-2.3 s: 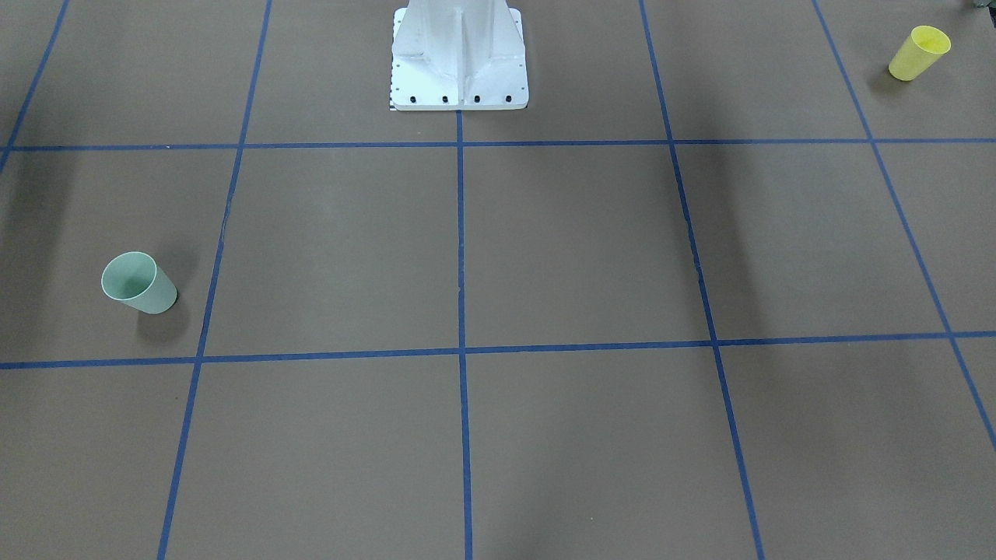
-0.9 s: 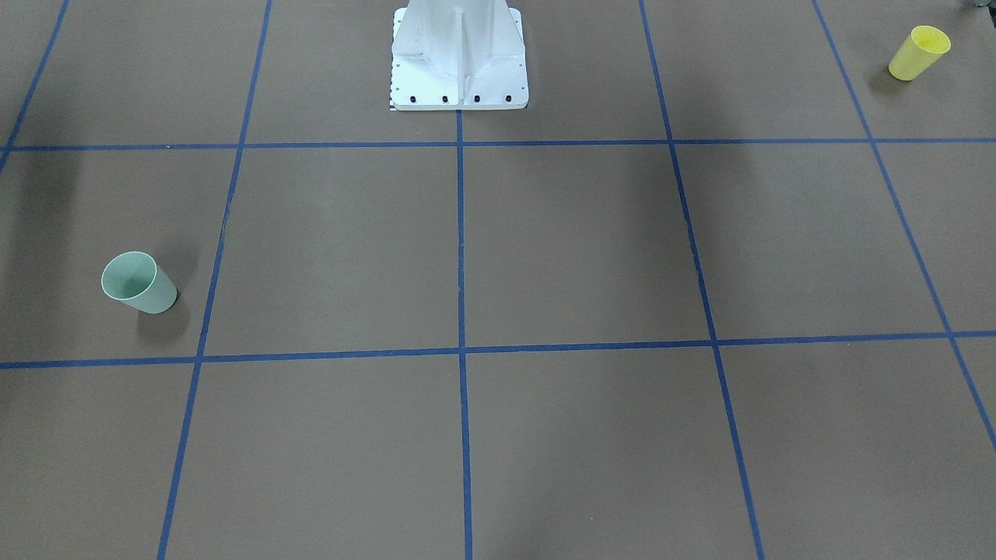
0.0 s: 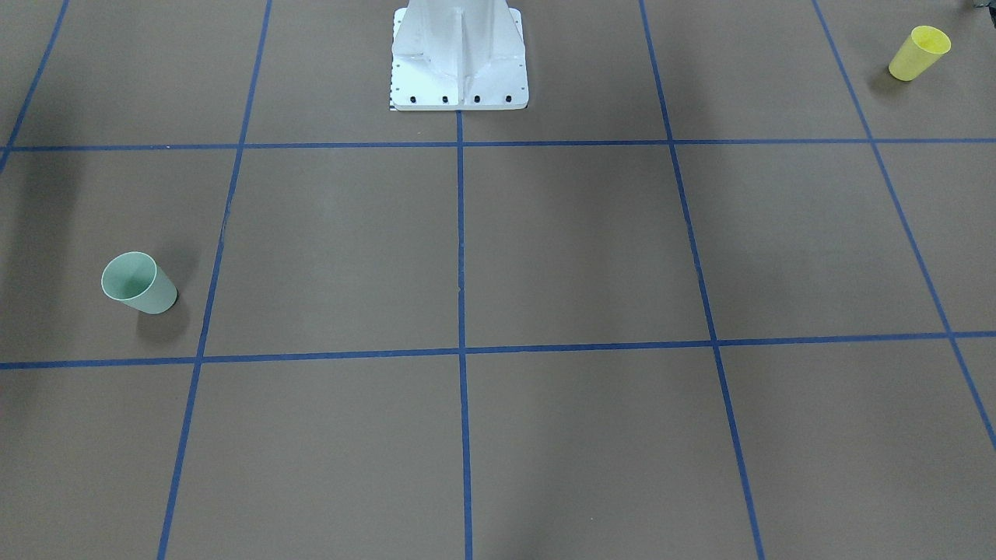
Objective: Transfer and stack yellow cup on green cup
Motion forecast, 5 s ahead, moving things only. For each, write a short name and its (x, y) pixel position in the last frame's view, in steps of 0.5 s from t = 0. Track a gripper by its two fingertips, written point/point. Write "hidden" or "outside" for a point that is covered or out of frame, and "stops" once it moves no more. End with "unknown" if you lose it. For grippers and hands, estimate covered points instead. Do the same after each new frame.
robot's left gripper: outside outside outside/(985, 80) (969, 21)/(977, 72) (939, 40)/(958, 84) (901, 66)/(923, 105) (903, 58)/(927, 95) (908, 50)/(935, 84) (908, 46)/(936, 79) (905, 42)/(934, 74) (911, 39)/(941, 70)

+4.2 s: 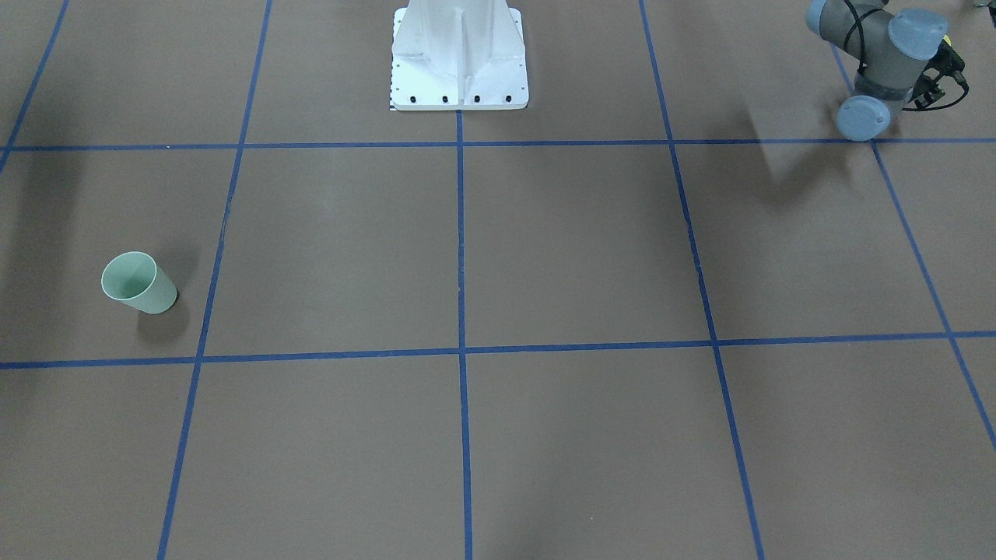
robot's left gripper: (905, 44)/(933, 77) (908, 40)/(938, 72) (911, 39)/(941, 70) (907, 38)/(937, 69) (909, 34)/(940, 63) (915, 33)/(946, 61) (925, 33)/(949, 55) (963, 6)/(983, 28) outside outside outside

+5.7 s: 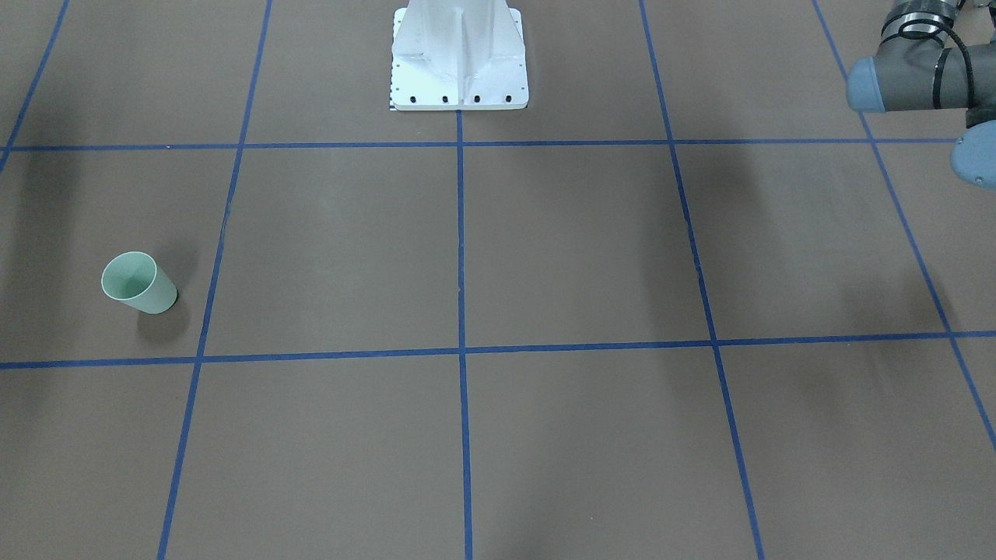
yellow cup: hidden hidden (910, 415) (807, 405) (681, 392) (593, 346) (527, 285) (511, 251) (489, 229) (468, 208) (447, 187)
robot's left gripper: outside outside (954, 394)/(927, 425) (827, 456)/(784, 471) (700, 428)/(649, 417) (591, 355)/(548, 323) (541, 307)/(504, 271) (522, 273)/(493, 237) (497, 250)/(471, 214) (474, 234)/(450, 198) (456, 212)/(432, 175)
robot's right gripper: outside outside outside outside outside outside (133, 281)/(72, 291) (288, 250)/(231, 267) (344, 208)/(289, 233) (407, 177)/(353, 206) (418, 185)/(364, 210)

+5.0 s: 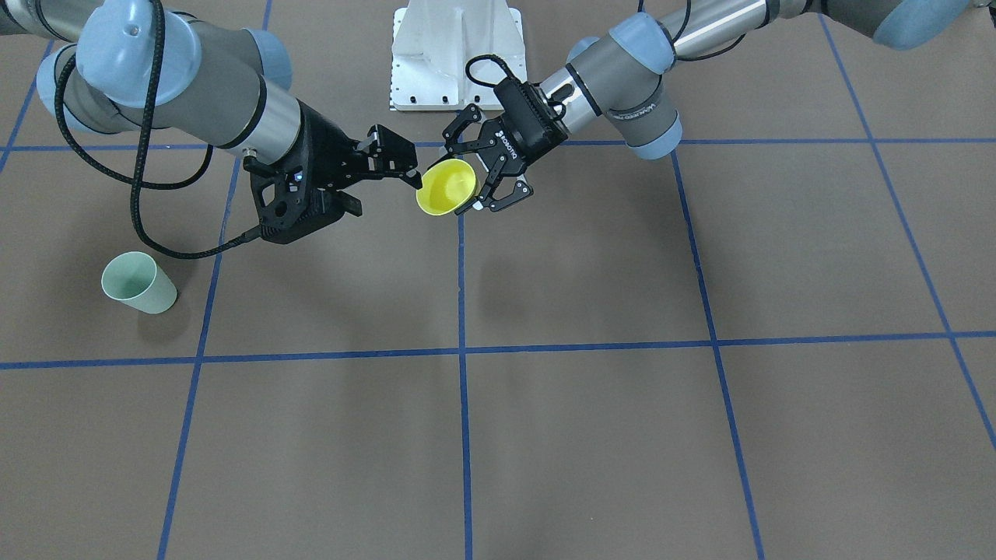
robot's left gripper: (455, 212)/(432, 175) (451, 208)/(428, 171) (448, 204)/(425, 167) (447, 204)/(424, 166) (445, 202)/(422, 165) (443, 202)/(420, 164) (444, 203)/(421, 166) (444, 204)/(422, 166) (444, 204)/(422, 166) (442, 203)/(420, 165) (443, 207)/(410, 153)
robot's right gripper: (418, 185)/(364, 211) (422, 192)/(372, 214) (435, 194)/(387, 214) (435, 195)/(390, 214) (437, 193)/(395, 210) (438, 191)/(399, 208) (434, 193)/(402, 207) (426, 198)/(411, 205) stops

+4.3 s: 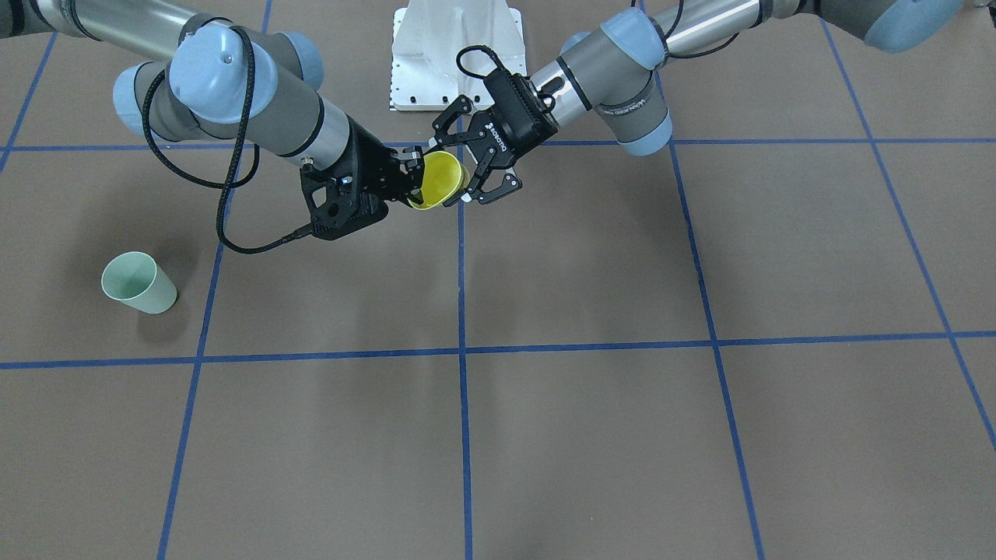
yellow cup: (436, 180) (436, 182) (434, 185) (416, 201) (355, 244) (294, 287) (226, 301) (155, 295) (110, 283) (106, 264) (112, 255)
robot's left gripper: (444, 203)/(421, 166) (440, 205)/(410, 156) (445, 209)/(411, 156) (447, 210)/(413, 157) (456, 218)/(420, 165) (542, 279)/(497, 236) (650, 332)/(592, 297) (756, 350)/(690, 319) (815, 344)/(748, 318) (837, 343)/(769, 321) (842, 344)/(773, 322)
robot's right gripper: (420, 201)/(416, 203) (421, 200)/(417, 202) (418, 200)/(416, 201) (397, 214)/(395, 215) (353, 251)/(350, 251) (276, 301)/(273, 302) (192, 329)/(189, 329) (123, 315)/(120, 316) (73, 290)/(70, 290) (78, 272)/(75, 273) (85, 264)/(82, 265)

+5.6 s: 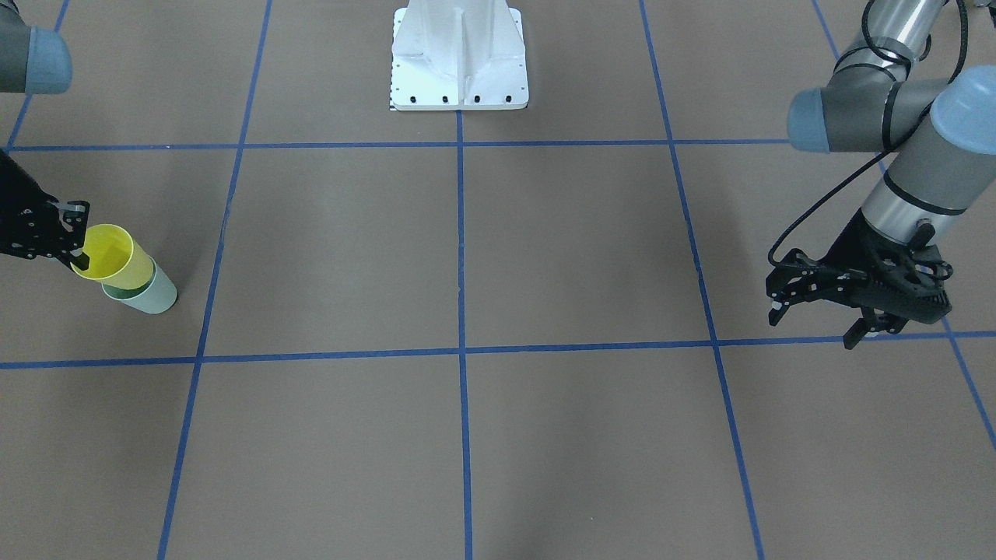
yellow cup: (114, 257) (107, 258) (102, 260) (108, 261) (113, 261) (119, 266) (125, 271) stops
robot's left gripper: (843, 343)/(774, 322) (842, 344)/(774, 322) (843, 344)/(774, 322) (844, 344)/(775, 322) (844, 344)/(775, 323) (847, 345)/(778, 323) (917, 342)/(842, 321) outside/(992, 291) outside outside outside
robot's right gripper: (87, 267)/(84, 267) (71, 269)/(67, 269) (76, 271)/(73, 272) (79, 271)/(76, 272) (87, 272)/(84, 273) (110, 265)/(67, 276) (98, 263)/(29, 280) (65, 272)/outside (13, 283)/outside outside outside

